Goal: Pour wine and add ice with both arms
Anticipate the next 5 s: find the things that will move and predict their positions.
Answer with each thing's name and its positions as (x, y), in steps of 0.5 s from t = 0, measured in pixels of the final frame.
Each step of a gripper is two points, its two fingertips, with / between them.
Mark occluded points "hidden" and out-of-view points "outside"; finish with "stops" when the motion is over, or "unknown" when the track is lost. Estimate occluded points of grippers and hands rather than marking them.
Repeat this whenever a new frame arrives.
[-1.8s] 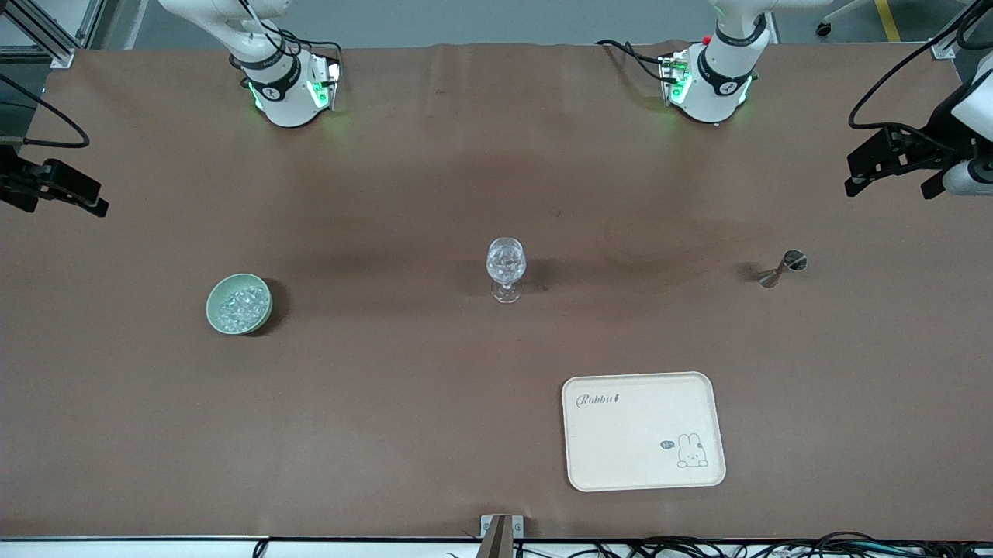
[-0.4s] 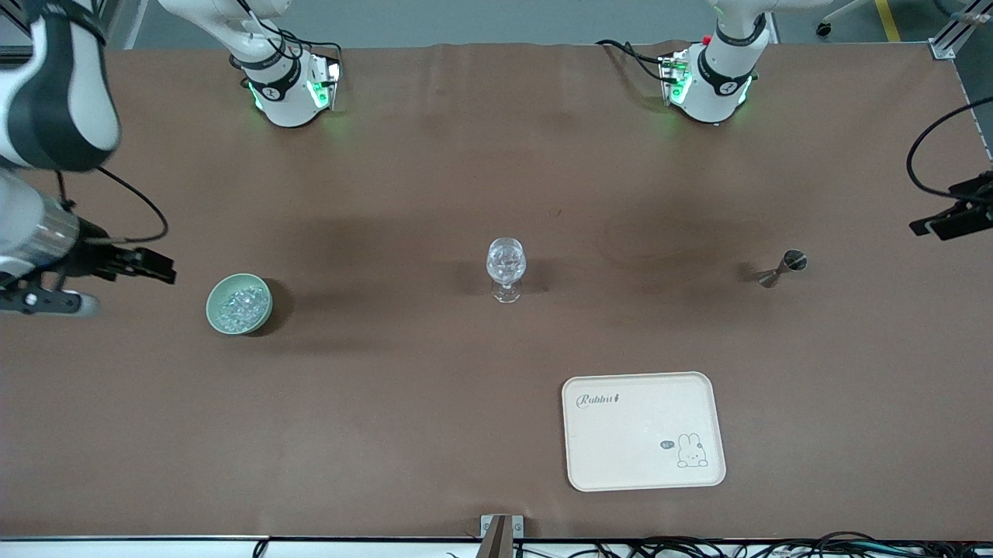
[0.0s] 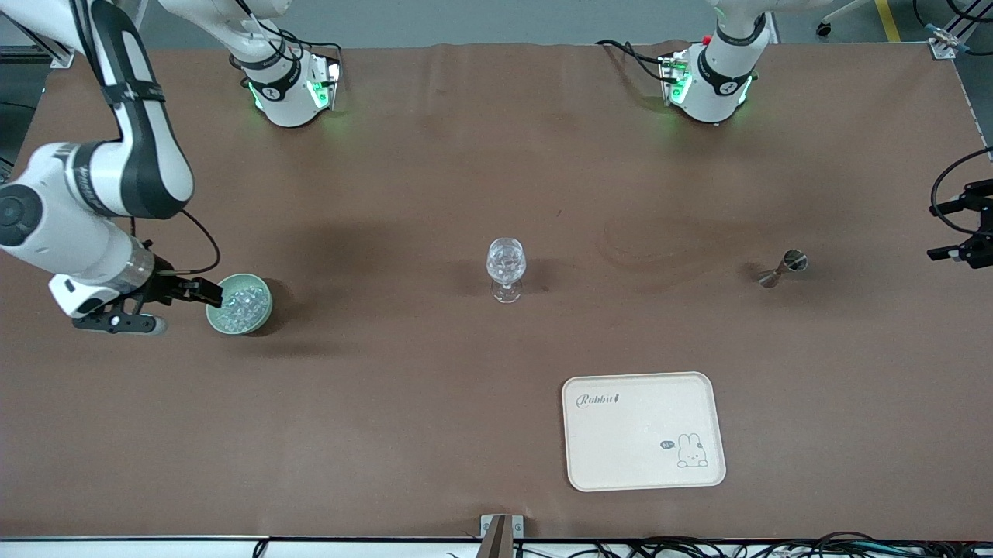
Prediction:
metal jigger: (784, 268) (784, 268) (784, 268) (784, 268) (784, 268) (784, 268) (784, 268) (784, 268) (781, 262) (760, 254) (707, 246)
robot's left gripper: (929, 255)/(930, 214) (881, 274)/(873, 235) (848, 278)/(840, 243) (806, 292)/(798, 262) (784, 290)/(775, 262) (783, 287)/(775, 263) (779, 283)/(773, 262) (776, 277)/(773, 268) (780, 271)/(777, 262) (752, 264)/(750, 254) (699, 258)/(698, 247)
robot's right gripper: (170, 301)/(216, 303) (205, 306)/(246, 308) (219, 303)/(246, 304) (224, 301)/(247, 302) (229, 299)/(246, 300) (230, 299)/(246, 300) (231, 298)/(246, 298) (234, 297)/(244, 298) (222, 299)/(233, 299) (145, 293)/(159, 294) (68, 231)/(85, 233)

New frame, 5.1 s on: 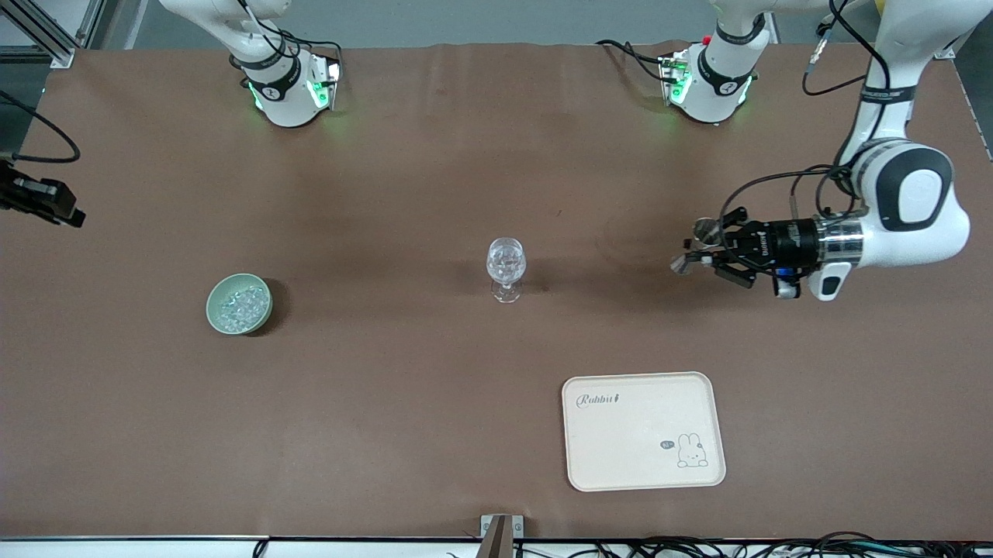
metal jigger: (695, 245) (603, 245) (552, 248) (540, 251) (531, 256) (534, 259) (536, 262) (564, 266) (605, 270) (646, 274) (668, 309)
robot's left gripper: (687, 257)/(686, 246) (596, 259)/(595, 248) (550, 263)/(550, 253) (543, 267)/(543, 258) (534, 271)/(536, 262) (533, 271)/(536, 262) (532, 269)/(536, 261) (530, 268)/(534, 259) (539, 278)/(541, 268) (629, 287)/(628, 277) (749, 272)/(746, 262)
robot's right gripper: (65, 221)/(82, 223) (65, 213)/(82, 216) (66, 213)/(83, 216) (68, 213)/(85, 216) (71, 214)/(87, 216) (71, 214)/(88, 216) (71, 214)/(88, 216) (72, 214)/(88, 216) (105, 207)/(121, 209) (272, 194)/(289, 196) (411, 247)/(426, 249)

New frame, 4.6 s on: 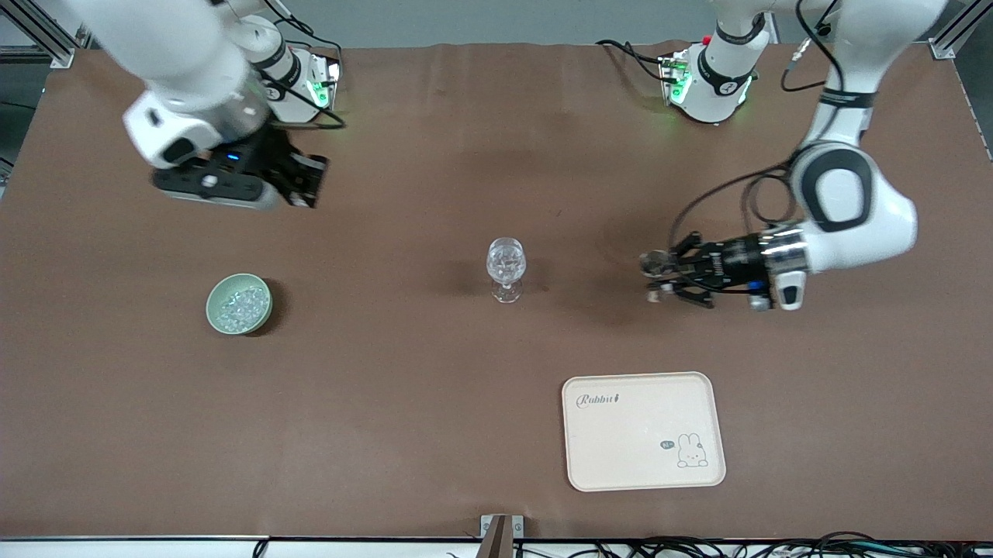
metal jigger: (653, 274) (671, 316) (689, 358) (705, 399) (691, 405) (678, 411) stops
robot's left gripper: (653, 286)/(652, 276) (753, 274)/(750, 264) (736, 354)/(731, 344) (701, 412)/(694, 402) (683, 418)/(677, 409) (693, 427)/(671, 401) (715, 411)/(691, 370) (779, 365)/(779, 324) (802, 395)/(804, 356) (877, 373)/(884, 345) (888, 301)/(943, 296)
robot's right gripper: (298, 200)/(314, 202) (425, 251)/(440, 253) (478, 249)/(491, 250) (498, 242)/(511, 244) (501, 249)/(513, 250) (499, 248)/(512, 249) (499, 247)/(512, 248) (489, 245)/(520, 248) (464, 255)/(513, 261) (310, 263)/(368, 280) (96, 252)/(157, 276)

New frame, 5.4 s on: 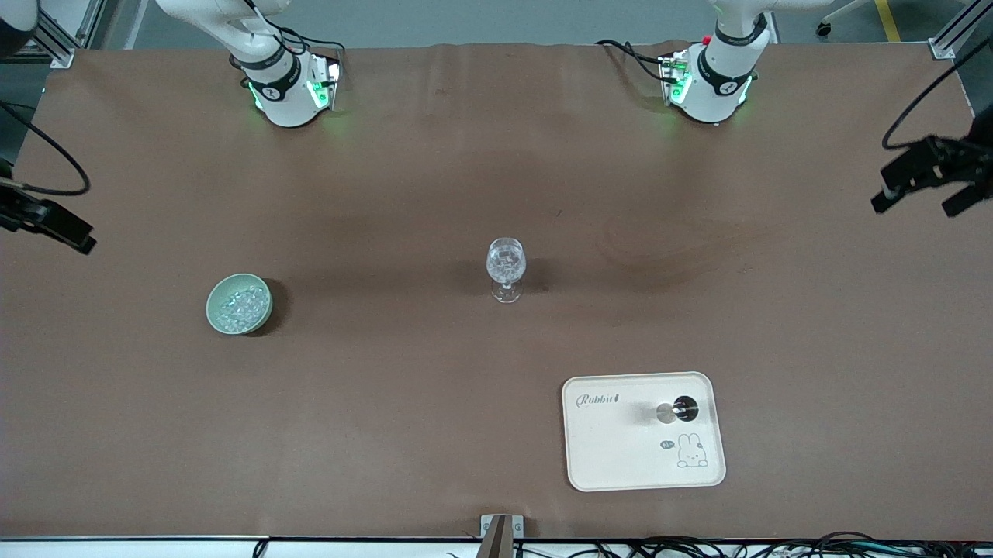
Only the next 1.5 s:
robot's left gripper: (876, 211)/(941, 214) (846, 197)/(915, 203) (828, 188)/(895, 192) (834, 191)/(901, 193)
robot's right gripper: (24, 227)/(90, 249) (16, 216)/(76, 229) (7, 209)/(68, 222) (5, 207)/(67, 220)

